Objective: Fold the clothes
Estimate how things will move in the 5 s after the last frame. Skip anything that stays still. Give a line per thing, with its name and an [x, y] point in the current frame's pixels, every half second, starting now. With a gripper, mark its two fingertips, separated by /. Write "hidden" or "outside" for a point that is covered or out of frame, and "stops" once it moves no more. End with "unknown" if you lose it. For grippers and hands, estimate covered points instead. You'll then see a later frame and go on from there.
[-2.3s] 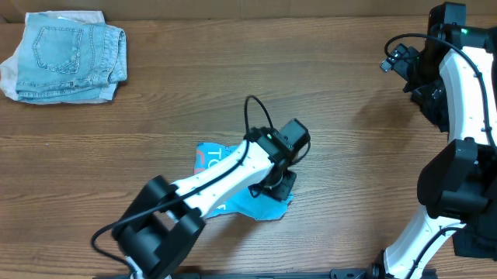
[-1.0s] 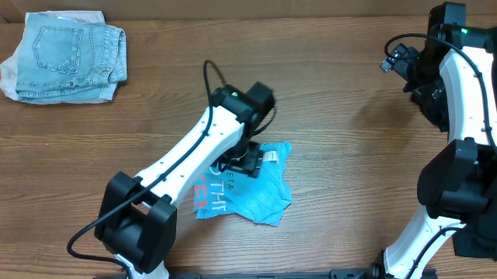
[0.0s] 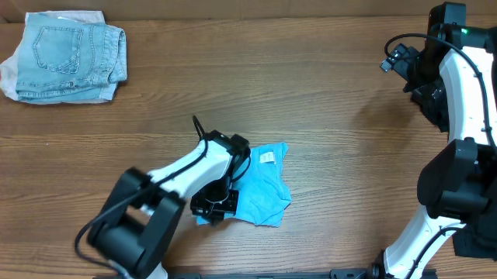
blue printed t-shirt: [241, 184] [241, 184] [241, 184] [244, 184] [250, 184] [226, 156] [188, 120] [148, 83] [123, 63] [101, 47] [80, 54]
robot's left gripper: [214, 225]/[214, 225] [193, 163]/[233, 164] [181, 179]/[217, 173] [179, 188]/[209, 177] [208, 195]/[226, 188] [194, 167]/[196, 166] [161, 88]/[163, 88] [109, 76]/[111, 76] [79, 40]/[81, 40] [59, 40]/[61, 40] [38, 61]/[41, 59]

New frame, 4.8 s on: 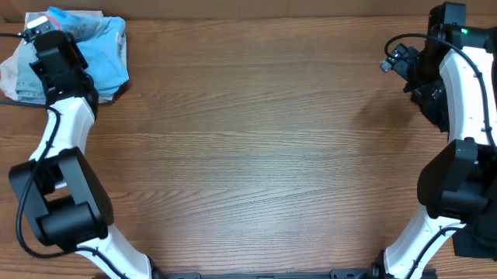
blue printed t-shirt: [88, 53] [69, 57] stops
robot's left gripper: [44, 52]/[47, 50] [5, 82]/[39, 61] [35, 63]/[38, 61] [86, 50]/[94, 47] [57, 40]/[94, 26] [108, 77]/[142, 65] [162, 149]/[200, 149] [160, 151]/[198, 150] [163, 128]/[201, 141] [144, 151]/[187, 161] [141, 162]/[183, 167]

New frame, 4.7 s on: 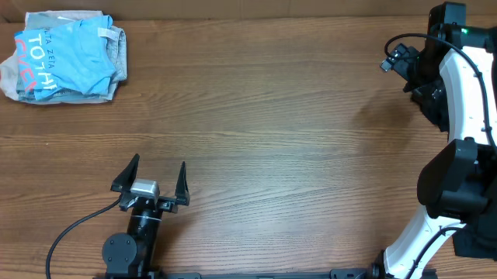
robot's right gripper: [385, 72]/[415, 96] [385, 72]/[415, 95] [385, 72]/[415, 96] [384, 72]/[414, 95] [391, 45]/[429, 68] [382, 77]/[422, 94] [361, 145]/[400, 149] [356, 156]/[397, 154] [355, 159]/[396, 155] stops

